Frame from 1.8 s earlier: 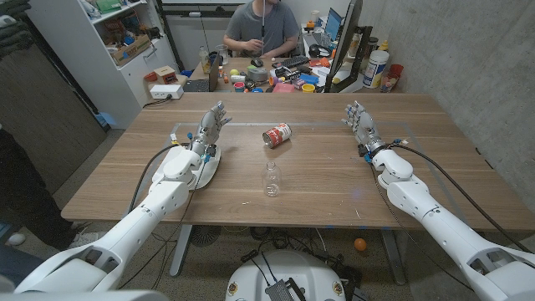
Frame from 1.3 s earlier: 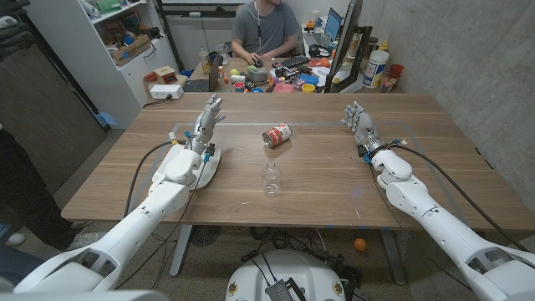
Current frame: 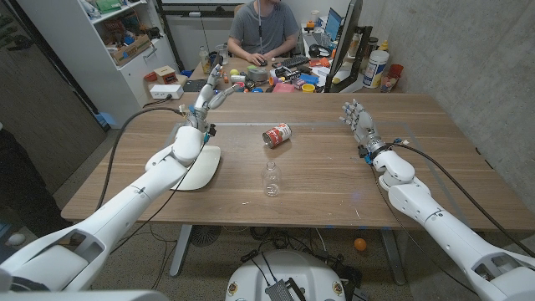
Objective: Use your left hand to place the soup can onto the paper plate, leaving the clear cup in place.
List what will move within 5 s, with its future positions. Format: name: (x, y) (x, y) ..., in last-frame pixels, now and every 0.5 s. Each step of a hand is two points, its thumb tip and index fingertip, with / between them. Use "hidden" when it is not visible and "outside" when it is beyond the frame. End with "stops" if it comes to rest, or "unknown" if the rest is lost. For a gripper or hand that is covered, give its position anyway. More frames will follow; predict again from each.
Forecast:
left robot hand: (237, 85)/(219, 65) (247, 81)/(227, 54) (258, 80)/(241, 48) (269, 80)/(255, 44) (277, 85)/(267, 48) (284, 92)/(279, 54) (288, 100)/(287, 63) (291, 108)/(288, 70) (293, 117)/(290, 80) (292, 124)/(289, 89) (290, 131)/(287, 96)
right robot hand: (340, 119)/(353, 100) (339, 118)/(353, 100) (339, 116)/(353, 98) (339, 113)/(354, 96) (339, 110)/(353, 93) (338, 108)/(353, 91) (338, 107)/(354, 90) (339, 109)/(354, 90) stops

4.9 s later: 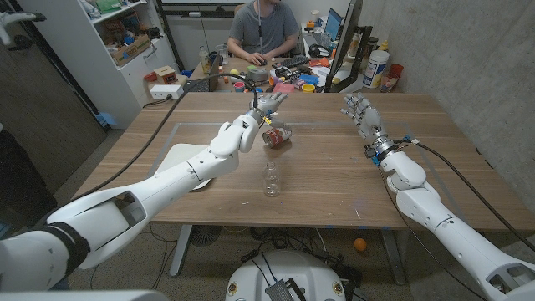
red and white soup can: (277, 135) (277, 135) (277, 135) (277, 135) (277, 135) (277, 135) (276, 136) (275, 136) (273, 133) (269, 126) (267, 116)
left robot hand: (290, 130)/(288, 95) (288, 135)/(286, 101) (288, 139)/(286, 107) (289, 143)/(289, 112) (289, 145)/(289, 116) (287, 145)/(287, 118) (286, 144)/(282, 121) (286, 144)/(279, 122) (284, 142)/(277, 119) (281, 134)/(274, 113) (279, 124)/(272, 102)

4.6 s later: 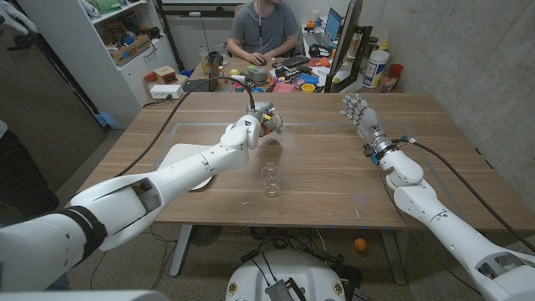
red and white soup can: (268, 125) (266, 114) (262, 107) (252, 111) (245, 120) (238, 127) (227, 135) (214, 142) (199, 148) (186, 150) (177, 150)
left robot hand: (280, 132)/(273, 111) (278, 122)/(271, 100) (275, 115)/(267, 92) (267, 120)/(256, 96) (260, 129)/(249, 105) (252, 139)/(245, 113) (241, 148)/(236, 121) (228, 156)/(224, 129) (212, 161)/(208, 135) (199, 163)/(192, 137) (189, 163)/(183, 137)
right robot hand: (340, 112)/(356, 95) (341, 112)/(357, 95) (342, 112)/(358, 95) (338, 113)/(353, 95) (335, 115)/(349, 98) (334, 118)/(347, 101) (329, 119)/(343, 102) (325, 119)/(338, 102) (320, 118)/(333, 101) stops

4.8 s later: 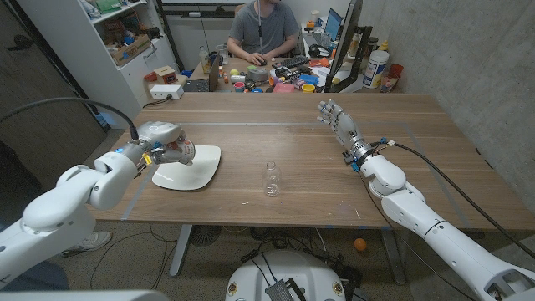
red and white soup can: (178, 150) (176, 150) (173, 150) (179, 152) (181, 155) (183, 157) (184, 157) (186, 159) (187, 162) stops
left robot hand: (191, 163)/(184, 137) (187, 162)/(182, 137) (184, 161)/(180, 136) (190, 161)/(185, 138) (193, 162)/(187, 140) (193, 164)/(188, 142) (194, 165)/(189, 142) (193, 169)/(191, 145) (192, 175)/(192, 149) (195, 175)/(194, 149) (203, 173)/(195, 148)

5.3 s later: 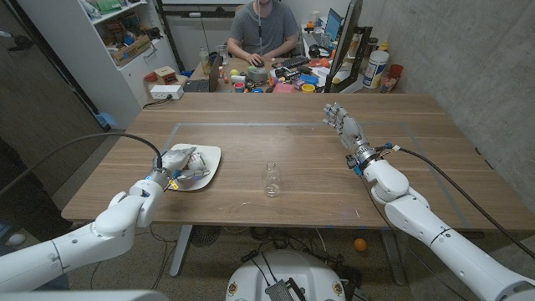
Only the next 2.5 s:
left robot hand: (209, 172)/(196, 148) (208, 166)/(192, 145) (206, 150)/(187, 132) (206, 138)/(188, 121) (207, 126)/(189, 109) (209, 115)/(191, 97)

